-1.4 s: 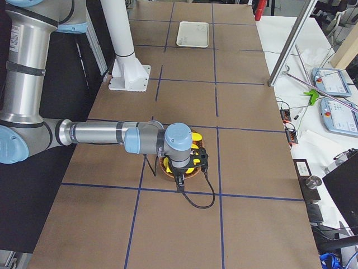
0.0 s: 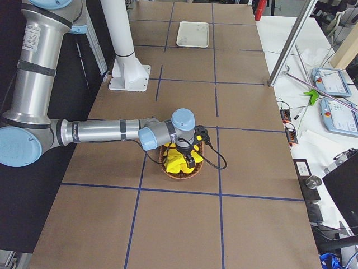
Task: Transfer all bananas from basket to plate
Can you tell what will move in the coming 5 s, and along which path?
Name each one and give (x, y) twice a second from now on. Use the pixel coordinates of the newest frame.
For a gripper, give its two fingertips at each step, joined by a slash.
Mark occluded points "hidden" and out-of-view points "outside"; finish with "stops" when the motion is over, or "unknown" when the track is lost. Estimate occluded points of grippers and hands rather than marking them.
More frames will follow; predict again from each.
yellow banana: (186, 160) (186, 161) (186, 161) (186, 161) (189, 157) (191, 152) (198, 136) (204, 109) (205, 83) (201, 66) (197, 56)
robot's left gripper: outside outside outside outside outside outside outside outside outside/(202, 1) (202, 11)/(202, 12) (203, 16)/(205, 15)
robot's right gripper: (181, 151)/(189, 166) (178, 152)/(186, 166) (177, 158)/(184, 172) (178, 162)/(183, 171) (179, 162)/(182, 167) (183, 156)/(186, 161) (188, 141)/(191, 146) (196, 113)/(199, 118) (199, 83)/(201, 88) (195, 65)/(196, 70) (189, 55)/(189, 60)

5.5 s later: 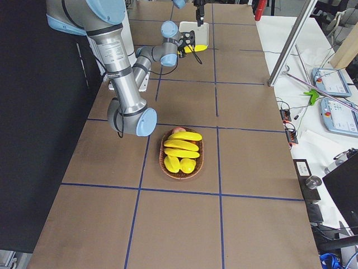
yellow banana: (194, 49) (194, 46) (194, 43) (195, 41) (195, 40) (196, 40) (197, 37) (197, 32) (197, 26) (198, 22) (198, 23)
robot's left gripper: (199, 27)/(201, 25) (194, 37)/(197, 35) (191, 43)/(194, 41) (192, 46)/(193, 45) (192, 45)/(193, 45) (193, 45)/(194, 44) (197, 42)/(198, 42) (198, 36)/(200, 37) (197, 28)/(198, 30) (198, 23)/(200, 25) (199, 22)/(200, 24)
robot's right gripper: (184, 49)/(185, 54) (184, 43)/(184, 49) (185, 41)/(185, 46) (184, 41)/(185, 46) (184, 40)/(184, 46) (183, 35)/(184, 49) (185, 42)/(185, 57) (190, 61)/(190, 75) (192, 86)/(193, 101) (192, 106)/(196, 120) (192, 116)/(198, 130)

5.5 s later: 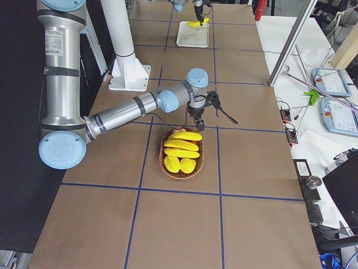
yellow banana: (185, 136) (185, 136) (185, 136) (185, 136) (185, 136) (185, 136) (185, 136) (185, 136) (184, 136) (184, 133) (183, 127)
robot's left gripper: (199, 24)/(200, 26) (199, 22)/(201, 25) (202, 15)/(204, 17) (203, 14)/(206, 14) (203, 16)/(205, 17) stops
robot's right gripper: (192, 117)/(198, 131) (192, 117)/(199, 131) (191, 121)/(197, 134) (187, 130)/(194, 143) (185, 123)/(190, 136) (179, 125)/(184, 135) (177, 128)/(181, 137) (176, 130)/(180, 138) (177, 132)/(181, 140) stops

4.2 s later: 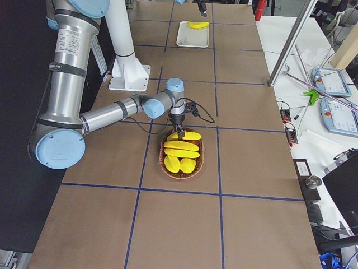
yellow banana: (184, 136) (184, 130) (183, 124) (182, 118) (186, 100) (191, 80) (193, 66) (193, 58) (192, 51) (192, 49) (191, 48)
robot's left gripper: (202, 16)/(205, 17) (202, 16)/(205, 17) (202, 17)/(205, 17) (202, 17)/(204, 18) (205, 19)/(208, 18) (203, 25)/(207, 23) (202, 30)/(206, 27) (200, 39)/(204, 34) (196, 46)/(200, 41) (193, 50)/(197, 46) (193, 52)/(197, 48)
robot's right gripper: (176, 132)/(180, 140) (176, 133)/(180, 139) (177, 132)/(179, 136) (177, 118)/(180, 123) (184, 96)/(187, 101) (188, 77)/(189, 82) (189, 64)/(190, 69) (190, 55)/(190, 60) (187, 48)/(188, 54) (186, 46)/(187, 51) (185, 46)/(186, 51)

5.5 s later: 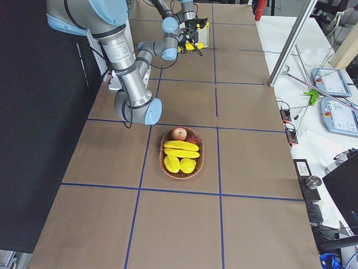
yellow banana: (191, 47) (192, 45) (194, 44) (193, 37) (192, 31) (194, 28) (197, 26) (198, 27) stops
robot's left gripper: (194, 52)/(196, 50) (195, 51)/(196, 50) (197, 49)/(199, 48) (197, 42)/(199, 42) (195, 34)/(197, 35) (197, 28)/(199, 30) (200, 26)/(203, 28) (203, 25)/(206, 26) (201, 22)/(206, 26) (202, 18)/(207, 21) (203, 16)/(207, 17)
robot's right gripper: (185, 44)/(186, 51) (184, 39)/(186, 52) (187, 47)/(188, 60) (193, 65)/(194, 78) (188, 80)/(192, 91) (187, 87)/(192, 98) (187, 87)/(193, 98) (187, 87)/(193, 98) (187, 87)/(193, 98) (187, 91)/(193, 102) (180, 105)/(186, 116)

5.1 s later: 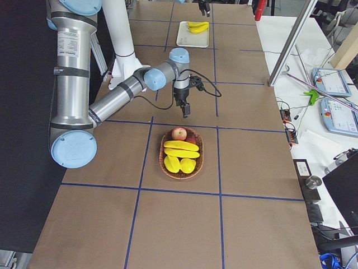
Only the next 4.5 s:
yellow banana: (181, 145) (181, 145) (181, 145) (181, 145) (181, 145) (182, 145) (181, 142) (182, 139) (183, 131) (185, 123)
robot's right gripper: (179, 106)/(185, 117) (174, 115)/(181, 127) (174, 128)/(179, 141) (174, 135)/(177, 149) (173, 138)/(175, 151) (172, 138)/(174, 149) (172, 139)/(174, 147) (172, 139)/(173, 145) (172, 133)/(173, 138) (176, 121)/(178, 127)

